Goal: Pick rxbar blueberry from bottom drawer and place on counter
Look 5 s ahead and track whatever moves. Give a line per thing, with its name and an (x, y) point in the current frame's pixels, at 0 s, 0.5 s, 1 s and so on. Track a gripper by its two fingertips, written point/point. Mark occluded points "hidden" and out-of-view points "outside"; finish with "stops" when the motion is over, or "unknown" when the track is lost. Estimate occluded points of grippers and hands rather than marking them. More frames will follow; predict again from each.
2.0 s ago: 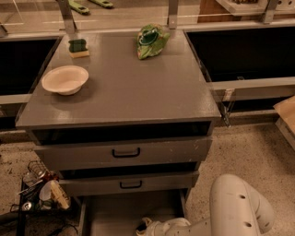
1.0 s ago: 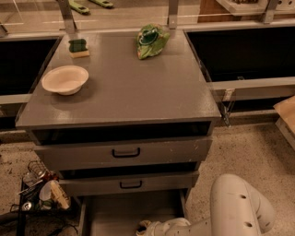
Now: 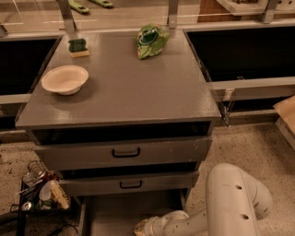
dark blue snack bar: (142, 234) (142, 233) (142, 231) (145, 229) (148, 228) (152, 226) (156, 223) (161, 220) (166, 216) (168, 214) (170, 212)
robot gripper: (136, 228)/(136, 231) (137, 226)/(136, 229) (137, 225)/(136, 228) (139, 223)/(138, 226) (142, 221)/(141, 224) (146, 219)/(144, 221) (150, 216)/(149, 219) (155, 212)/(154, 215) (161, 208)/(159, 211) (162, 206)/(161, 209) (164, 205)/(163, 207)

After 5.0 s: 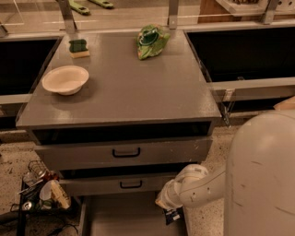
dark blue snack bar: (170, 212) (174, 204) (177, 196) (179, 197) (185, 200) (191, 199) (192, 197) (195, 188) (200, 182) (200, 179) (204, 174)
robot gripper: (164, 205)/(163, 207) (167, 197)/(166, 199) (171, 189)/(169, 191) (173, 189)/(171, 192) (179, 191)/(178, 194) (186, 190)/(184, 193) (187, 188)/(185, 190) (190, 179)/(189, 181) (195, 172)/(193, 175) (195, 170)/(194, 173) (199, 165)/(198, 168)

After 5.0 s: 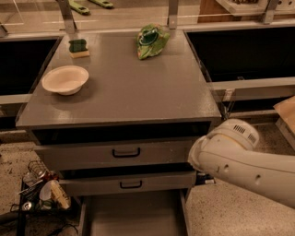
dark blue snack bar: (204, 174) (209, 167) hidden hidden hidden hidden hidden hidden (188, 118) (178, 111) (172, 108)
robot gripper: (199, 165)/(198, 168) (204, 156)/(203, 159) (205, 152)/(204, 155) (204, 146)/(202, 149) (201, 138)/(200, 141) (198, 132)/(197, 135) (192, 126)/(191, 129) (186, 116)/(185, 119) (180, 106)/(179, 109) (170, 101)/(169, 104) (164, 98)/(162, 100)

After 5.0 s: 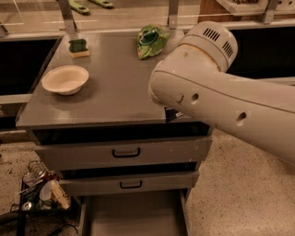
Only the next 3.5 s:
dark blue snack bar: (172, 108) (174, 104) (170, 96) (164, 94) (160, 95) (158, 96) (158, 96) (157, 100)
robot gripper: (164, 98)/(162, 100) (166, 93)/(164, 96) (162, 86)/(160, 88) (156, 84)/(154, 87) (152, 85)/(151, 88) (151, 86)/(149, 89) (151, 85)/(149, 89) (154, 84)/(144, 97)

